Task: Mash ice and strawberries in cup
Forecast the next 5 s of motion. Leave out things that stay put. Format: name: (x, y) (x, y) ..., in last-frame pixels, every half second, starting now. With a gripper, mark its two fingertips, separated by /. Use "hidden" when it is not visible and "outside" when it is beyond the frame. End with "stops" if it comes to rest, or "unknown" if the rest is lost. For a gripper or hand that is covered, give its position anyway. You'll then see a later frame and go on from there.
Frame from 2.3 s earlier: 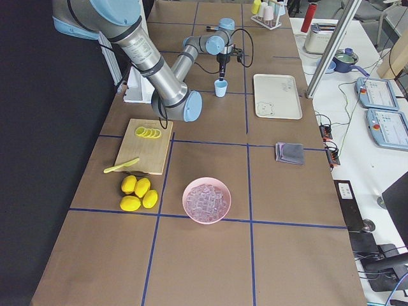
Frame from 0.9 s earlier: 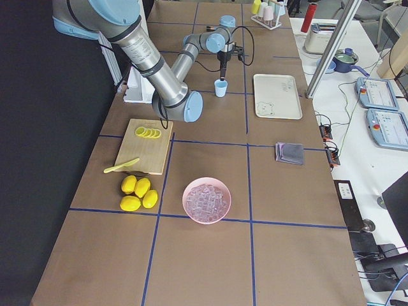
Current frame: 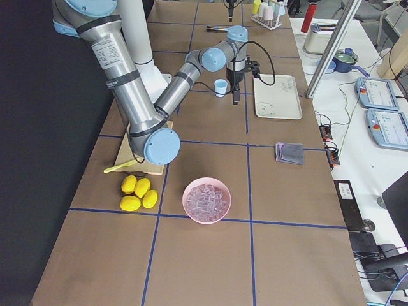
robot's left gripper: (230, 15)/(229, 21) (223, 33)/(223, 39) (219, 39)/(219, 45) stops
robot's right gripper: (232, 91)/(235, 103) (232, 118)/(237, 132) (231, 124)/(235, 139) stops

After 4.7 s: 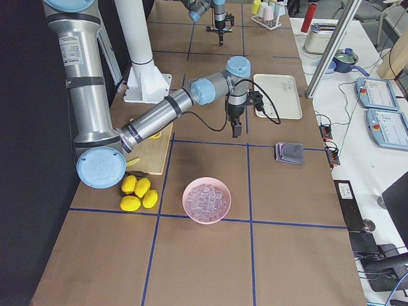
red strawberry: (221, 44) (222, 43) (222, 44) (224, 52) (226, 60) (225, 66) (224, 72) (222, 77) hidden hidden hidden
robot's left gripper: (220, 41)/(220, 45) (220, 42)/(220, 45) (222, 39)/(222, 41) (231, 34)/(231, 36) (226, 54)/(227, 56) (226, 73)/(227, 76) (225, 80)/(227, 83) (223, 78)/(224, 81) (218, 79)/(219, 82) stops
robot's right gripper: (231, 121)/(235, 137) (231, 122)/(235, 137) (231, 122)/(235, 138) (231, 126)/(235, 143) (226, 144)/(230, 162) (223, 150)/(226, 169) stops

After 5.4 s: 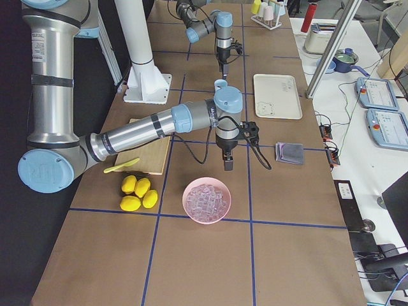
robot's left gripper: (220, 73)/(223, 80) (228, 53)/(229, 60) (237, 33)/(235, 40) (238, 13)/(235, 20) (235, 11)/(234, 17) (233, 19)/(234, 24) (228, 25)/(228, 30) (224, 24)/(224, 30) (224, 26)/(223, 32) stops
robot's right gripper: (225, 150)/(228, 169) (224, 168)/(226, 189) (222, 182)/(224, 204) (223, 184)/(225, 207) (225, 183)/(227, 206) stops

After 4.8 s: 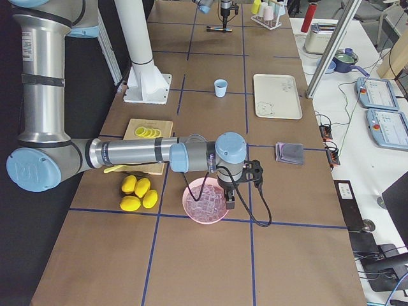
steel muddler with black tip: (219, 29) (219, 28) (227, 24) (237, 20) (245, 18) (248, 24) (242, 32) (235, 41) (230, 50) (231, 58) (230, 63)
robot's left gripper: (223, 29)/(223, 32) (224, 29)/(223, 31) (227, 26)/(226, 28) (241, 19)/(241, 21) (252, 15)/(251, 17) (255, 19)/(254, 21) (245, 28)/(242, 29) (237, 38)/(234, 39) (235, 45)/(233, 45) (236, 54)/(233, 55) (237, 58)/(234, 59)
robot's right gripper: (227, 182)/(229, 204) (227, 182)/(229, 204) (227, 182)/(229, 204) (227, 182)/(229, 204) (226, 177)/(227, 199) (226, 172)/(228, 195) (226, 171)/(229, 193) (227, 170)/(230, 193) (227, 171)/(230, 193) (228, 175)/(231, 197) (226, 177)/(229, 199)

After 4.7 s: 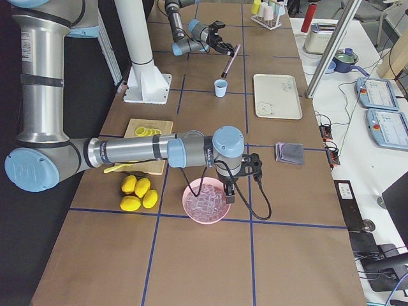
steel muddler with black tip: (231, 61) (229, 65) (227, 68) (227, 70) (227, 71) (227, 72) (227, 70) (227, 66) (235, 55) (239, 45) (240, 35)
robot's left gripper: (236, 56)/(234, 56) (236, 60)/(233, 61) (233, 63)/(230, 64) (233, 64)/(230, 65) (233, 66)/(230, 67) (233, 67)/(230, 68) (232, 67)/(230, 68) (232, 60)/(229, 61) (239, 47)/(236, 48) (249, 41)/(247, 41) (249, 32)/(249, 33)
robot's right gripper: (227, 176)/(229, 198) (226, 178)/(228, 200) (226, 178)/(228, 200) (226, 178)/(228, 200) (226, 179)/(228, 201) (226, 179)/(228, 202) (227, 179)/(229, 201) (227, 179)/(229, 201) (225, 182)/(227, 205) (226, 182)/(228, 205) (228, 187)/(230, 209)

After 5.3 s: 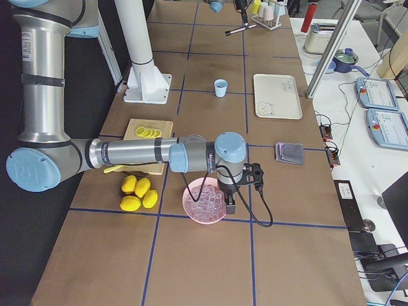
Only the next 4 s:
steel muddler with black tip: (240, 29) (234, 28) (228, 27) (225, 26) stops
robot's left gripper: (246, 29)/(246, 30) (238, 32)/(238, 33) (230, 30)/(230, 32) (229, 26)/(229, 27) (230, 24)/(229, 26) (230, 24)/(229, 26) (229, 24)/(229, 26) (229, 21)/(228, 27) (232, 15)/(231, 21)

